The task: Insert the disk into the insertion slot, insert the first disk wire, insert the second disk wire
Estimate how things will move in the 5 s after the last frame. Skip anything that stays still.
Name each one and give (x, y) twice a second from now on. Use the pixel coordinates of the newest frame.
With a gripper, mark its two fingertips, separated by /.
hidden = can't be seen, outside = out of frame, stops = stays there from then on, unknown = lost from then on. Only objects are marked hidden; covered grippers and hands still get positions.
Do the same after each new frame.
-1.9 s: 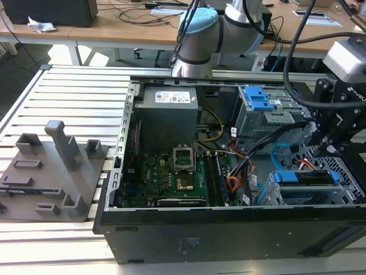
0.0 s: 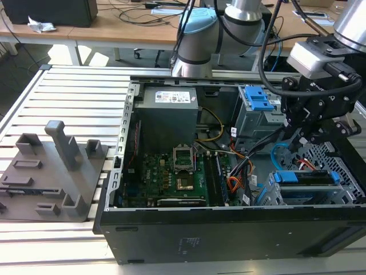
blue SATA cable: (280, 155) (280, 155) (279, 155) (278, 155) (279, 157) (281, 161) (283, 164) (285, 167) (285, 167) stops
gripper: (287, 138)/(295, 146) (287, 142)/(295, 150) (288, 145)/(297, 153) (289, 146)/(296, 152) (291, 148)/(294, 150) (294, 153)/(297, 155) (301, 166)/(304, 169) (304, 175)/(307, 178) stops

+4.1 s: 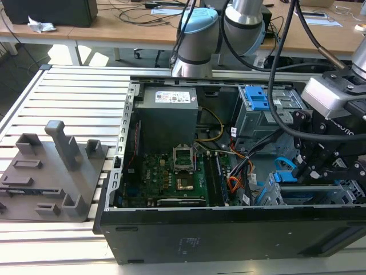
blue SATA cable: (285, 167) (285, 165) (287, 164) (289, 162) stops
gripper: (303, 175)/(305, 178) (301, 174)/(304, 178) (303, 173)/(306, 176) (306, 172)/(308, 175) (307, 170)/(309, 173) (308, 167)/(310, 170) (308, 167)/(310, 170) (307, 166)/(309, 169) (308, 167)/(310, 171) stops

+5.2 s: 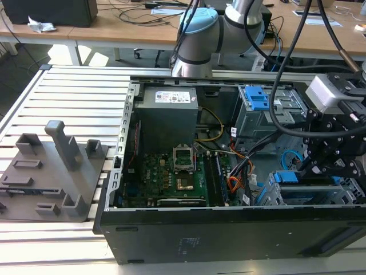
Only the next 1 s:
gripper: (307, 169)/(309, 172) (308, 165)/(313, 171) (317, 158)/(317, 159)

